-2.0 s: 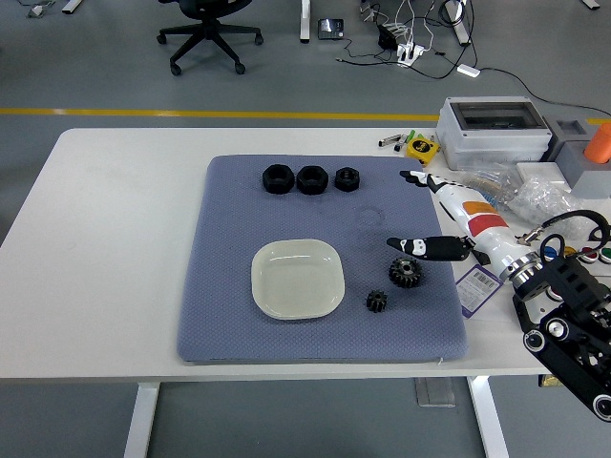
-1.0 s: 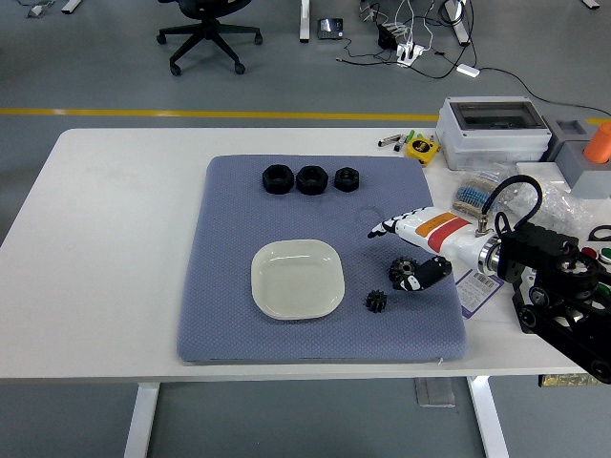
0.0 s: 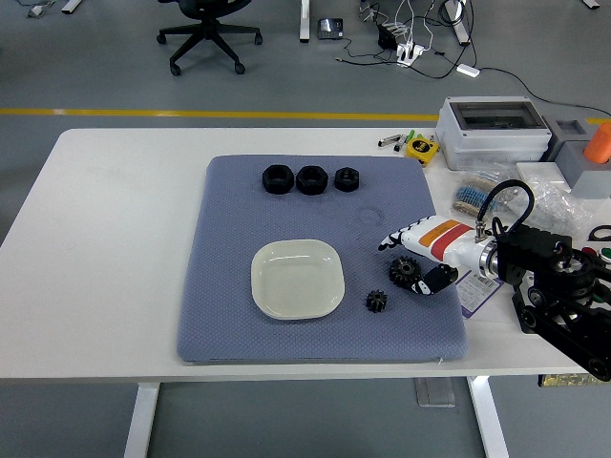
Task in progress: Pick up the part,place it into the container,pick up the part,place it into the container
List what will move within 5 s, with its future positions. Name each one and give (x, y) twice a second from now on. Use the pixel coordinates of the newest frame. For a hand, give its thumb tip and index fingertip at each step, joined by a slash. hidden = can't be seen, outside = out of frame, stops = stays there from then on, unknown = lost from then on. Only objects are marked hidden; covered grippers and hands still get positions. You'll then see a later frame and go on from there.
large black gear: (406, 273) (409, 273) (406, 273) (406, 274) (400, 270) (387, 261) (340, 262) (307, 278) (311, 302) (321, 300) (321, 300)
five-fingered robot hand: (410, 287)/(380, 248) (417, 288)/(389, 251) (418, 288)/(392, 257) (418, 290)/(394, 261) (413, 286)/(388, 258) (397, 277)/(374, 248) (351, 276)/(325, 250) (322, 287)/(292, 258) (329, 300)/(295, 263) (347, 287)/(313, 237) (374, 307)/(353, 273)

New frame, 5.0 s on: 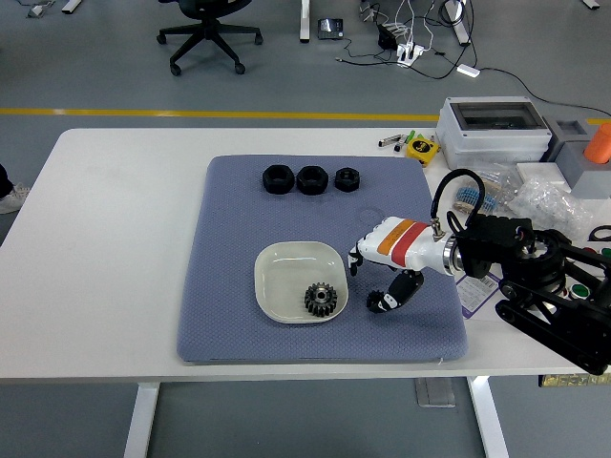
five-fingered robot hand: (374, 307)/(353, 273) (383, 309)/(365, 281) (381, 308)/(366, 290) (379, 309)/(366, 293) (381, 311)/(367, 294) (382, 310)/(368, 293) (382, 309)/(369, 292) (380, 307)/(368, 291) (377, 304)/(366, 292) (381, 305)/(365, 289) (384, 309)/(358, 283)

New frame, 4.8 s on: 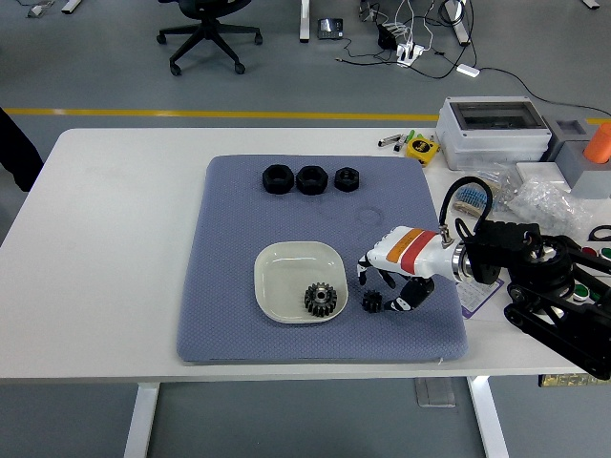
small black gear: (372, 302) (373, 302) (372, 303) (370, 304) (369, 304) (362, 298) (340, 284) (320, 276) (322, 295) stops
five-fingered robot hand: (384, 306)/(362, 283) (385, 314)/(353, 281) (381, 312)/(359, 288) (378, 312)/(364, 295) (377, 311)/(363, 295) (370, 306)/(357, 289) (348, 292)/(334, 274) (329, 283)/(313, 266) (333, 305)/(311, 280) (339, 293)/(308, 239) (369, 225)/(354, 168)

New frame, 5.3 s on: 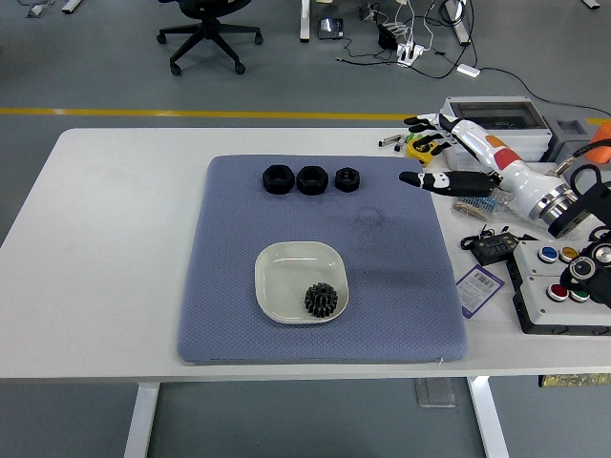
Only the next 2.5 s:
five-fingered robot hand: (401, 177)/(405, 121) (552, 163)/(518, 103) (608, 207)/(573, 146) (607, 224)/(581, 184) (606, 223)/(581, 184) (607, 217)/(582, 182)

